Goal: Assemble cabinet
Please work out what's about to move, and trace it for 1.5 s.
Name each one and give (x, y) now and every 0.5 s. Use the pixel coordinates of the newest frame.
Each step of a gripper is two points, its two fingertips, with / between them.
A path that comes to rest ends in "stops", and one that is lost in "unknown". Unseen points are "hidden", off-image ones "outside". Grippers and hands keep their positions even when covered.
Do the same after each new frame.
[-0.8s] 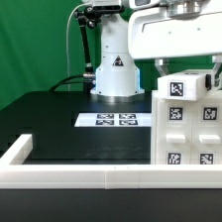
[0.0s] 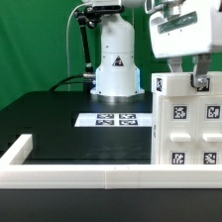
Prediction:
white cabinet top: (193, 84) (193, 84) (188, 84) (193, 82)
white cabinet body with doors: (193, 131) (193, 131) (186, 130) (187, 128)
gripper: (181, 85)/(197, 86) (187, 84)/(190, 87) (190, 83)/(183, 87) (197, 80)/(187, 84)

